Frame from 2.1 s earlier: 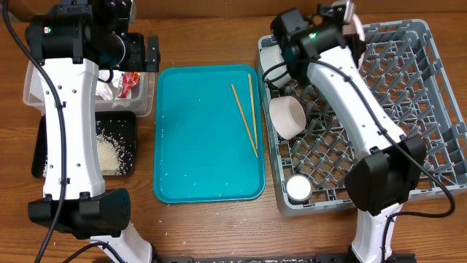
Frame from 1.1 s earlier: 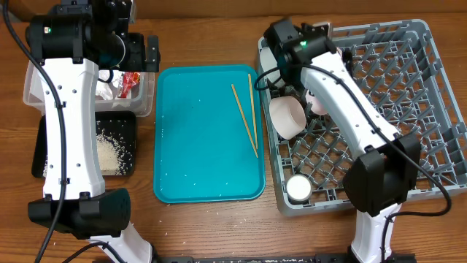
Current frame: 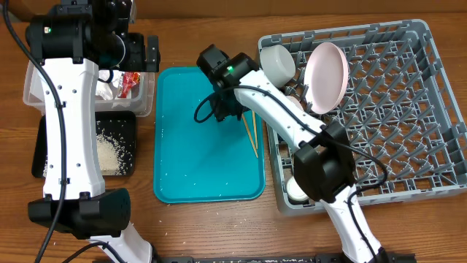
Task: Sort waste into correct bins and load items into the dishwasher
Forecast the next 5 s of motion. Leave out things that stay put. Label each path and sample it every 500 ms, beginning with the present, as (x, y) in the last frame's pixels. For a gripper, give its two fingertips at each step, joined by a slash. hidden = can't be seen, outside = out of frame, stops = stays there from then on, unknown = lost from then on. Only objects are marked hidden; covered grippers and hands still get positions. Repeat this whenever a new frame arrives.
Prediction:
wooden chopstick: (244, 121) (244, 121) (244, 121) (242, 122) (238, 123) (233, 116) (251, 83) (317, 62) (357, 87) (340, 123) (327, 139)
robot's right gripper: (224, 114)/(244, 105) (227, 117)/(246, 111) (235, 120)/(248, 116) (235, 126)/(246, 123) (241, 127)/(242, 127) (231, 118)/(231, 118) (240, 96)/(240, 96) (350, 48)/(350, 48) (356, 93)/(356, 93) (336, 119)/(336, 119) (329, 122)/(339, 128)

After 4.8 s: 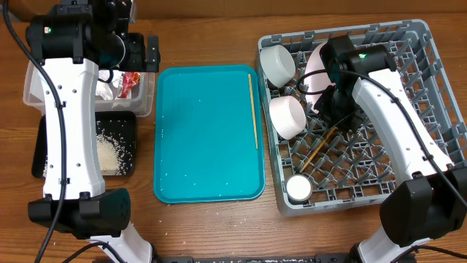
wooden chopstick: (253, 111) (253, 111) (253, 111) (253, 111) (252, 111) (251, 112) (244, 109) (217, 94) (203, 67) (302, 60) (340, 108)
robot's right gripper: (330, 122)/(340, 128) (297, 101)/(316, 105) (224, 114)/(249, 107) (229, 123)/(252, 113) (237, 131)/(257, 118) (236, 130)/(257, 119) (241, 132)/(253, 126) (238, 131)/(238, 131) (218, 98)/(218, 98) (291, 98)/(292, 98) (337, 148)/(338, 148)

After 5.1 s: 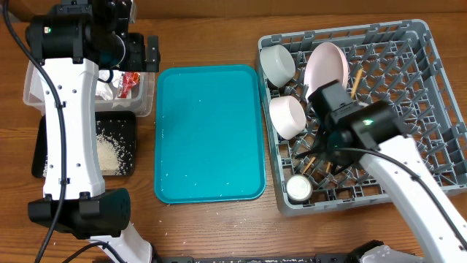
wooden chopstick: (344, 121) (333, 134) (331, 137) stops
robot's left gripper: (118, 59)/(159, 58) (118, 59)/(159, 58) (118, 59)/(159, 58) (118, 59)/(159, 58) (118, 59)/(159, 58) (118, 59)/(159, 58) (118, 59)/(159, 58) (118, 59)/(159, 58) (114, 35)/(157, 35) (121, 100)/(164, 104) (134, 145)/(173, 151)
robot's right gripper: (334, 154)/(335, 154) (320, 161)/(344, 163) (286, 117)/(327, 123) (293, 82)/(336, 82) (340, 126)/(379, 123) (335, 145)/(373, 138) (333, 150)/(370, 145) stops

